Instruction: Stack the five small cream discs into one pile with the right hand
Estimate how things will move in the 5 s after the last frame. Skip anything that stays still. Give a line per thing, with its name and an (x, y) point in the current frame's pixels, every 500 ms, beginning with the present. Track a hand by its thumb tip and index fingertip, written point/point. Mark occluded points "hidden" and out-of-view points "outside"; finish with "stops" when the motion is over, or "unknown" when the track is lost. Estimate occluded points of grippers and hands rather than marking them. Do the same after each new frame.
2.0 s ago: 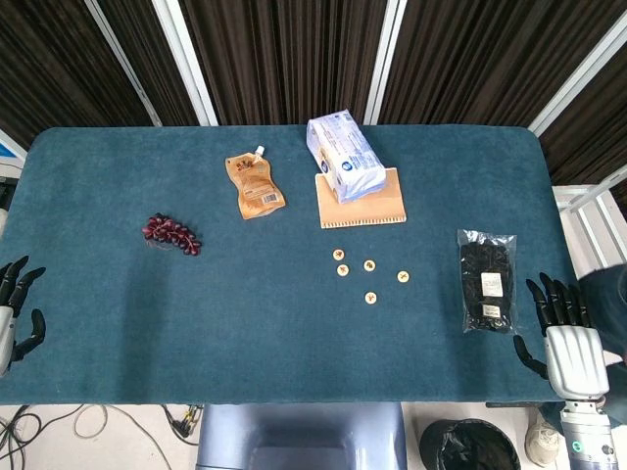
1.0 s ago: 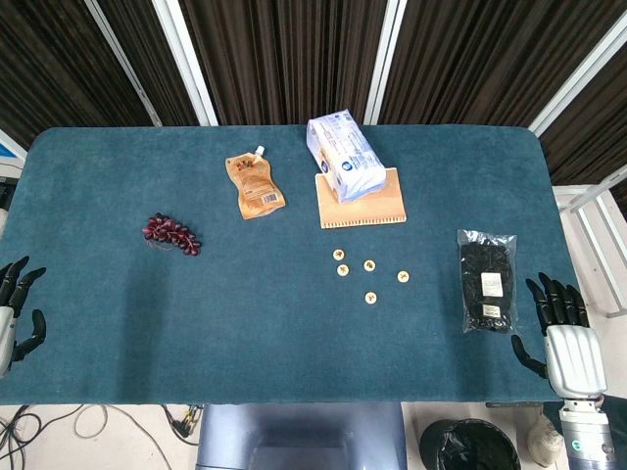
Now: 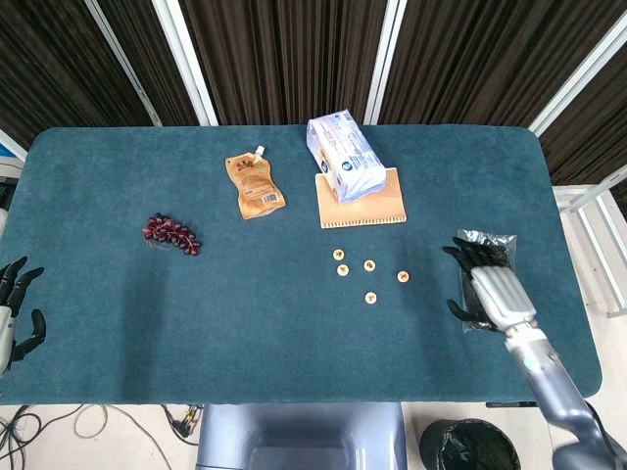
right robot hand: (449, 301)/(443, 249) (375, 265)/(364, 223) (338, 262)/(328, 228) (327, 261)/(320, 234) (336, 263)/(332, 245) (339, 262)/(336, 248) stops

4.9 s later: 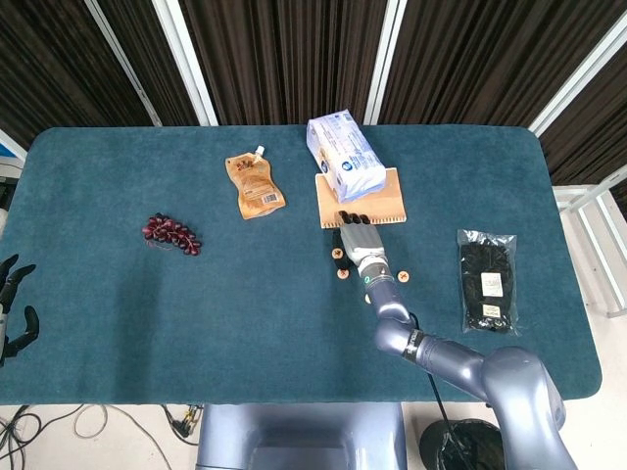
small cream disc: (337, 254) (352, 252) (362, 260) (369, 264) stops
right robot hand: (338, 260)/(336, 248) (354, 259)/(350, 246) (363, 267)/(360, 253) (370, 271)/(368, 258) (371, 272)/(368, 258) (371, 271)/(368, 258) (371, 272)/(368, 258) (370, 271)/(367, 258) (371, 272)/(368, 258) (370, 272)/(367, 258) (363, 269)/(359, 249)

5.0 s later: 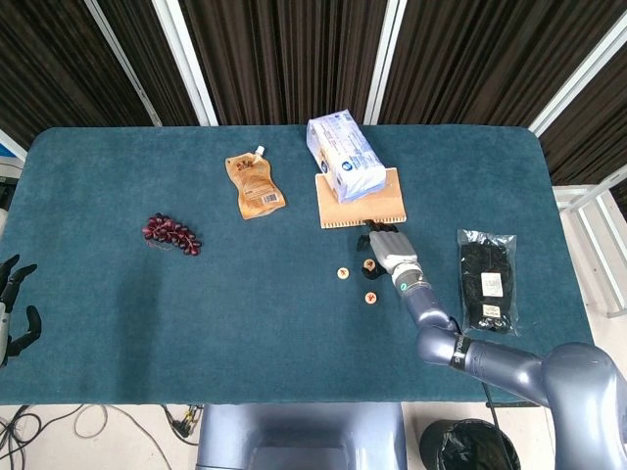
small cream disc: (343, 273) (343, 273) (343, 273) (343, 273) (343, 273) (343, 273) (343, 273) (343, 273) (343, 273) (343, 268) (354, 260)
right robot hand: (363, 269)/(359, 249) (339, 278)/(331, 255) (339, 278)/(331, 255) (341, 279)/(336, 259) (344, 281)/(339, 264) (346, 279)/(342, 266) (346, 280)/(342, 266) (346, 280)/(342, 266) (345, 280)/(341, 267) (346, 275)/(342, 261) (356, 267)/(353, 253)

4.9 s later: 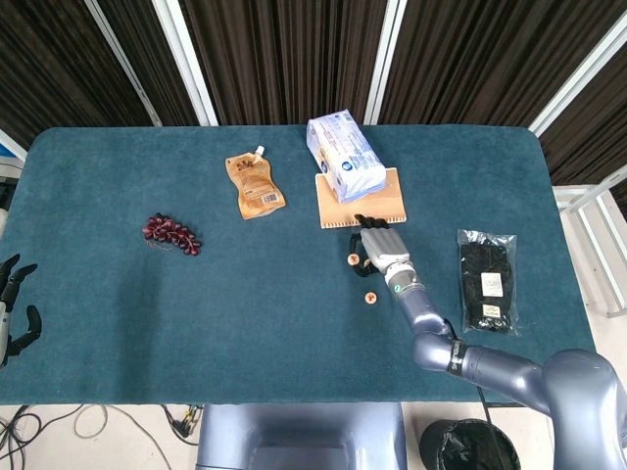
small cream disc: (353, 259) (360, 261) (366, 261) stops
right robot hand: (355, 266)/(352, 253) (362, 267)/(358, 254) (368, 268)/(365, 255) (373, 268)/(370, 255) (373, 269)/(370, 257) (372, 269)/(369, 257) (372, 269)/(369, 256) (372, 270)/(368, 255) (372, 269)/(367, 250) (382, 281)/(374, 255) (388, 305)/(380, 277)

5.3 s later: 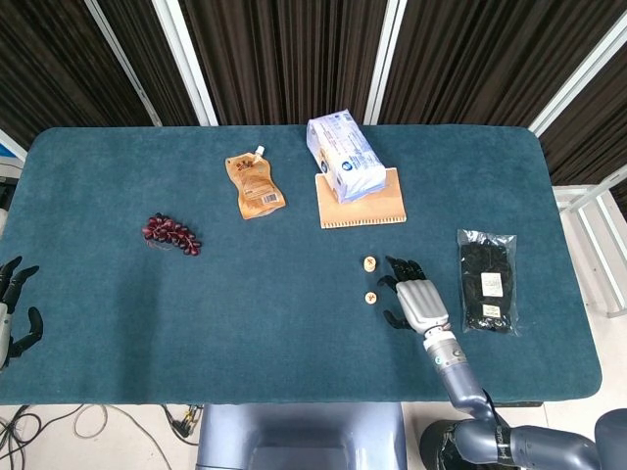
small cream disc: (370, 298) (370, 298) (370, 298) (370, 298) (370, 298) (370, 298) (369, 299) (372, 293) (378, 277) (373, 264) (370, 260)
right robot hand: (386, 312)/(378, 284) (382, 309)/(375, 285) (380, 306)/(376, 286) (376, 306)/(373, 289) (373, 305)/(370, 291) (372, 305)/(369, 292) (371, 305)/(369, 292) (374, 301)/(371, 287) (380, 285)/(378, 271) (375, 271)/(373, 258) (372, 267)/(370, 254)

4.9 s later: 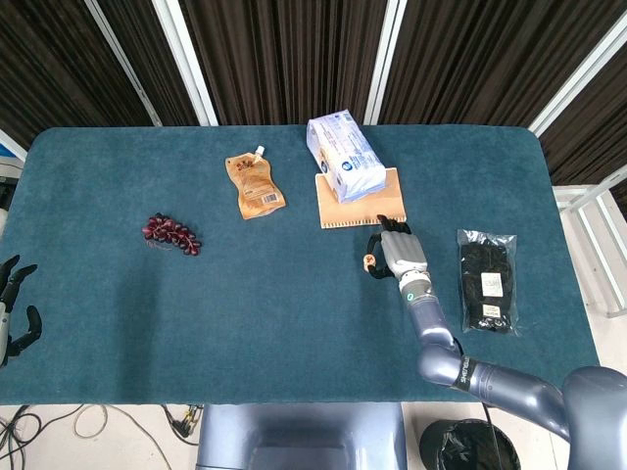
right robot hand: (371, 267)/(369, 254) (373, 268)/(371, 254) (373, 268)/(372, 255) (373, 268)/(372, 255) (373, 268)/(372, 254) (373, 264)/(371, 247) (398, 282)/(395, 257) (403, 288)/(400, 262) (408, 288)/(406, 271) stops

